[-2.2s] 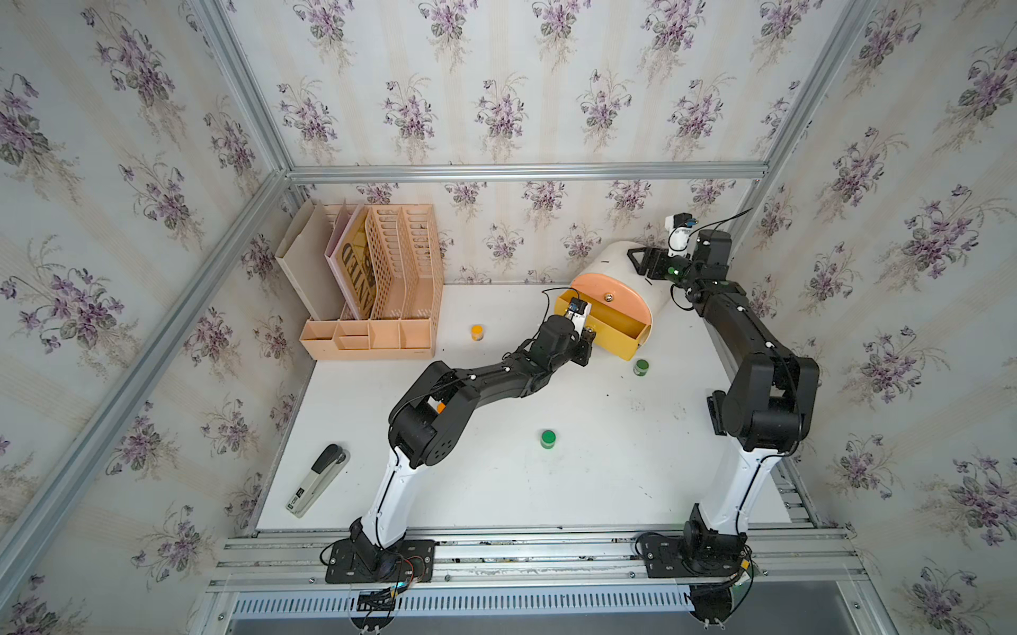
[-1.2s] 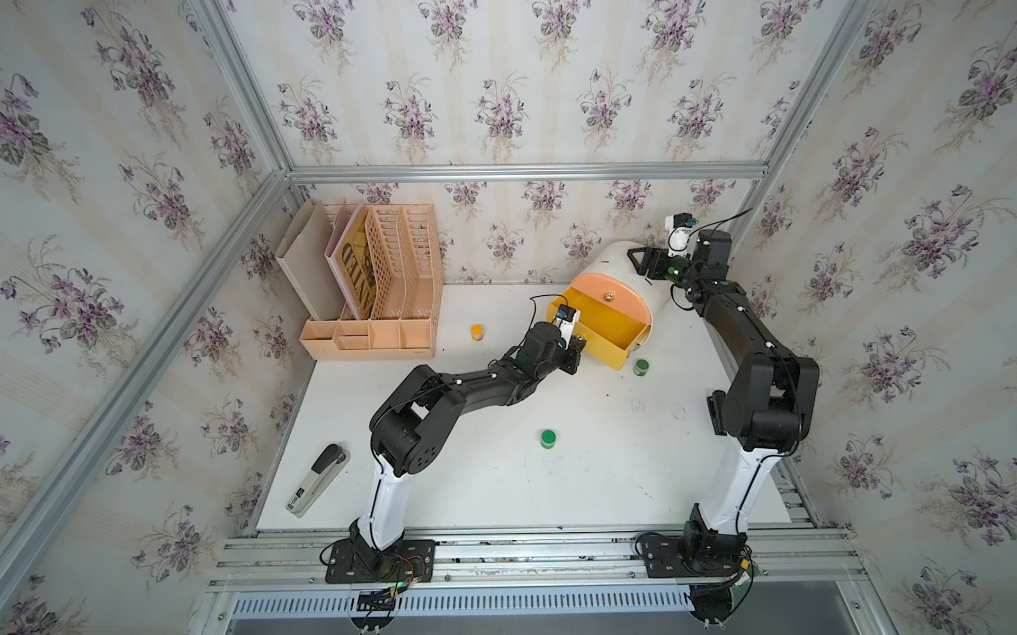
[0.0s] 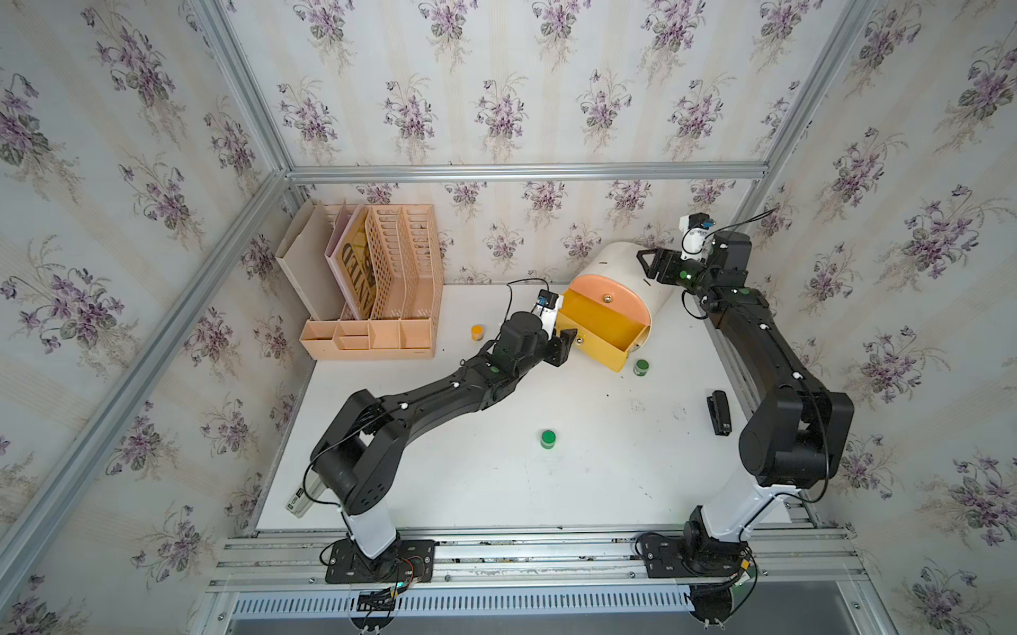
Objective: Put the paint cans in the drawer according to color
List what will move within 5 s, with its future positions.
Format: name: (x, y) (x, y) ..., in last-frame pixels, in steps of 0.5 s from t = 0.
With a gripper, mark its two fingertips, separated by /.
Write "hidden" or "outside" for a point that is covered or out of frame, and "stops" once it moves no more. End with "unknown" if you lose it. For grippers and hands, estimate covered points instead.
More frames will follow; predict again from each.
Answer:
robot's left gripper: (555, 323)/(575, 331) (487, 336)/(509, 340) (440, 358)/(465, 361) (394, 381)/(425, 380) (372, 390)/(405, 389) (371, 393)/(404, 392) (373, 395)/(406, 395) (375, 397)/(409, 397) (376, 398)/(409, 398) (376, 398)/(410, 398) (390, 393)/(422, 393)
robot's right gripper: (637, 253)/(659, 257) (624, 259)/(646, 265) (587, 269)/(611, 273) (492, 351)/(517, 347) (444, 394)/(469, 386) (439, 403)/(463, 396) (434, 409)/(456, 402) (435, 411)/(456, 404) (438, 409)/(452, 404) (439, 409)/(452, 405) (453, 380)/(466, 375)

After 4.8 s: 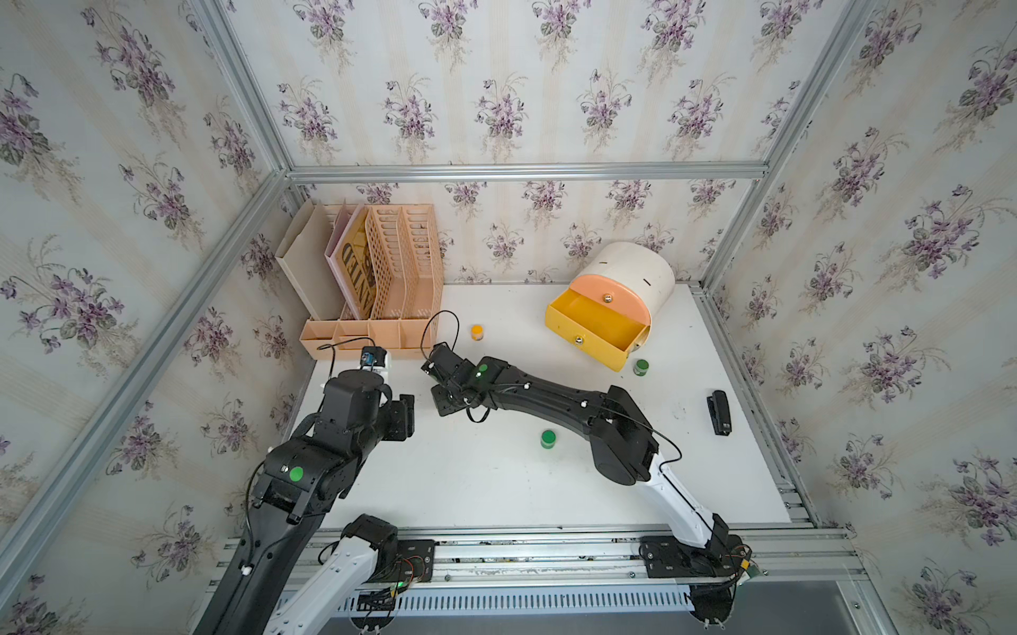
robot's left gripper: (381, 398)/(414, 399) (403, 385)/(434, 385) (418, 381)/(446, 381) (421, 384)/(449, 383) (422, 385)/(449, 385) (422, 385)/(450, 384) (423, 384)/(450, 383) (420, 380)/(449, 379) (421, 372)/(450, 372) (447, 350)/(473, 349) (466, 326)/(490, 326)
robot's right gripper: (441, 399)/(454, 394) (477, 354)/(491, 348) (539, 312)/(554, 308) (572, 312)/(587, 309) (601, 320)/(615, 320) (600, 322)/(613, 323) (599, 325)/(612, 326) (599, 322)/(617, 323) (605, 303)/(627, 305) (615, 313)/(636, 317) (617, 324)/(637, 327)

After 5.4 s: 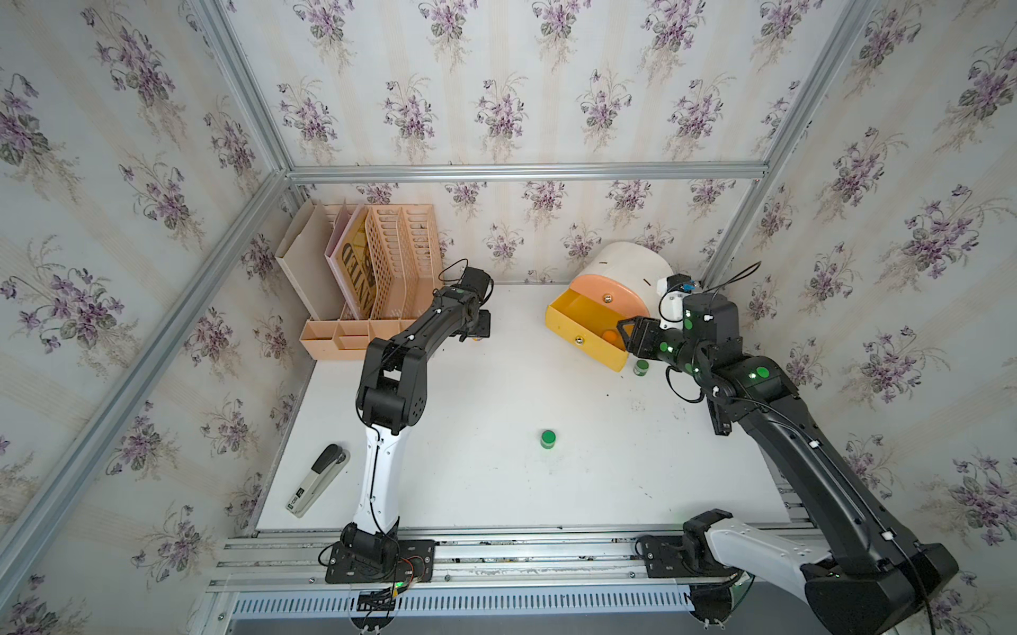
orange paint can: (477, 332) hidden hidden hidden hidden (543, 408) hidden hidden hidden hidden hidden
robot's left gripper: (460, 330)/(483, 331) (467, 332)/(486, 332) (473, 333)/(484, 334) (501, 369)/(513, 372) (532, 401)/(547, 408) (510, 390)/(530, 397) (451, 374)/(478, 378) (432, 375)/(461, 379) (427, 374)/(456, 378) (432, 379)/(461, 383) (438, 379)/(465, 383)
robot's right gripper: (619, 324)/(639, 327) (619, 326)/(639, 329) (619, 326)/(639, 329) (627, 338)/(648, 341) (626, 383)/(646, 386) (581, 413)/(598, 412) (541, 412)/(561, 409) (529, 410)/(550, 407) stops

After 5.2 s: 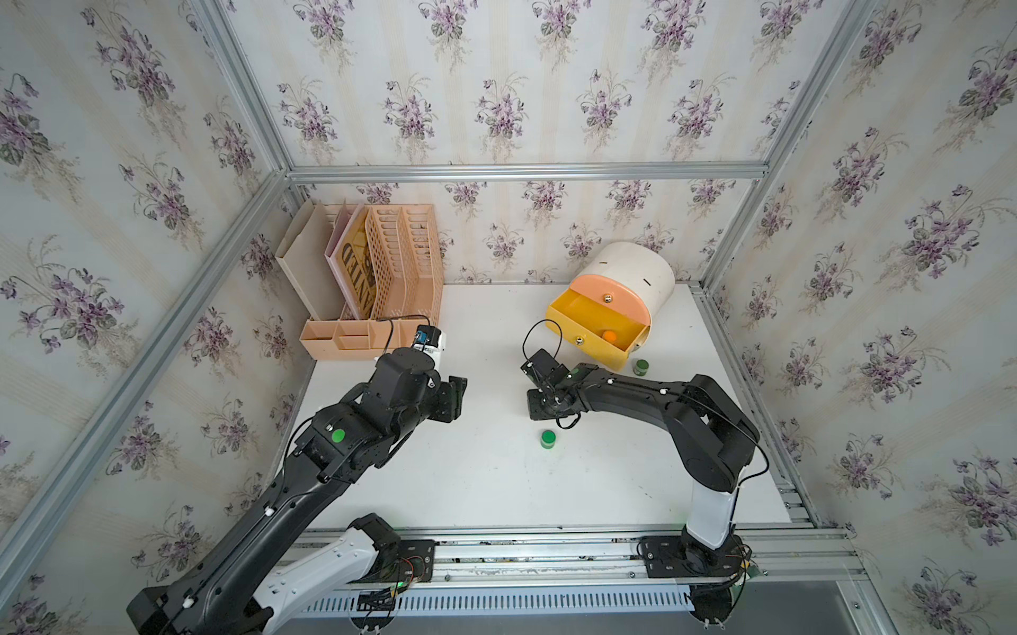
robot's left gripper: (438, 378)/(466, 382) (440, 378)/(468, 382) (441, 377)/(469, 381) (441, 374)/(469, 379) (440, 373)/(469, 378) (438, 370)/(470, 375) (450, 364)/(481, 369) (503, 351)/(529, 357) (554, 346)/(574, 353) (566, 345)/(581, 351) (574, 341)/(587, 345)
robot's right gripper: (534, 409)/(546, 408) (531, 369)/(544, 367) (588, 313)/(602, 314) (579, 305)/(592, 305) (572, 309)/(584, 309) (568, 309)/(585, 309) (570, 285)/(593, 285) (603, 255)/(626, 255) (621, 252)/(642, 254) stops

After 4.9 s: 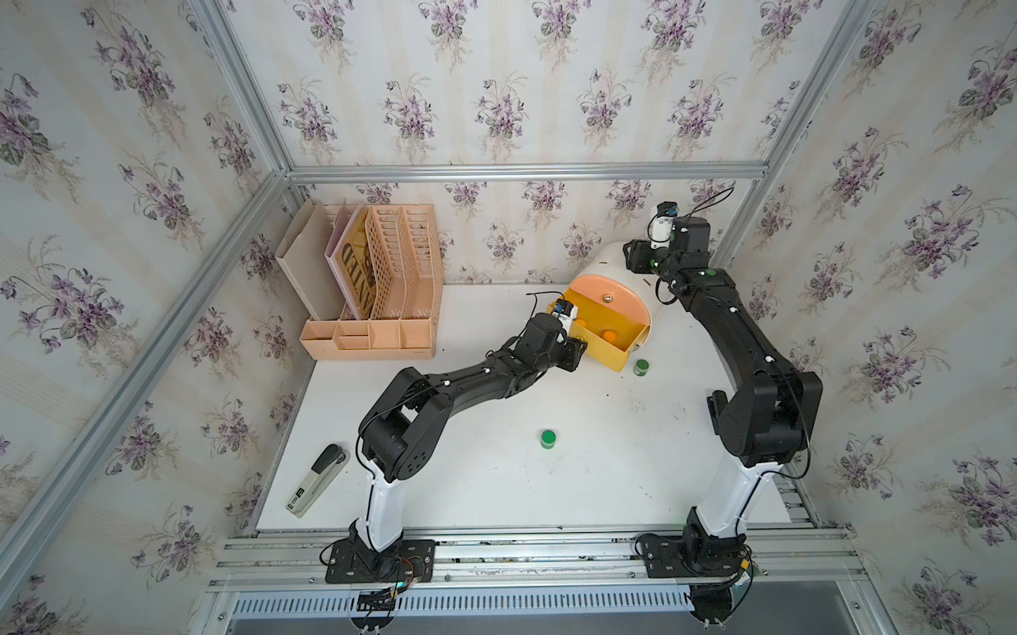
yellow drawer: (597, 329) (598, 328) (600, 326) (605, 321) (608, 316) (610, 314) stops
robot's left gripper: (573, 341)/(587, 346) (577, 341)/(586, 344) (581, 337)/(588, 340) (587, 330)/(594, 333) (592, 323)/(599, 325) (599, 318)/(606, 320) (591, 323)/(608, 328) (584, 335)/(601, 339) (585, 337)/(602, 339) (590, 336)/(602, 338) (594, 336)/(601, 337)

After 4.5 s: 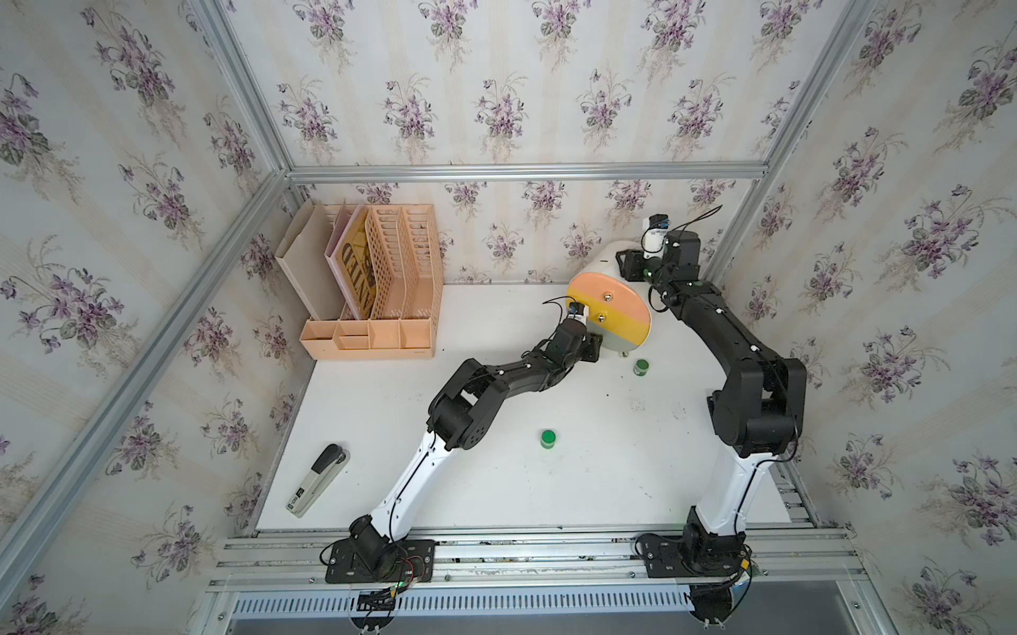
grey-green drawer: (607, 327) (607, 327) (605, 329) (600, 334) (593, 340) stops
robot's left gripper: (590, 336)/(602, 338) (594, 336)/(601, 337) (593, 337)/(600, 337) (584, 346)/(590, 346) (575, 354)/(582, 355) (568, 359)/(574, 360) (566, 359)/(575, 361) (559, 355)/(576, 358) (537, 352)/(561, 359) (512, 366)/(538, 374) (504, 374)/(531, 382)
robot's right gripper: (616, 257)/(634, 257) (616, 257)/(633, 257) (616, 257)/(634, 257) (617, 257)/(634, 257) (617, 257)/(634, 257) (617, 258)/(634, 258) (616, 258)/(633, 258) (616, 261)/(635, 261) (625, 276)/(648, 277) (640, 334)/(662, 337) (641, 387)/(661, 396)

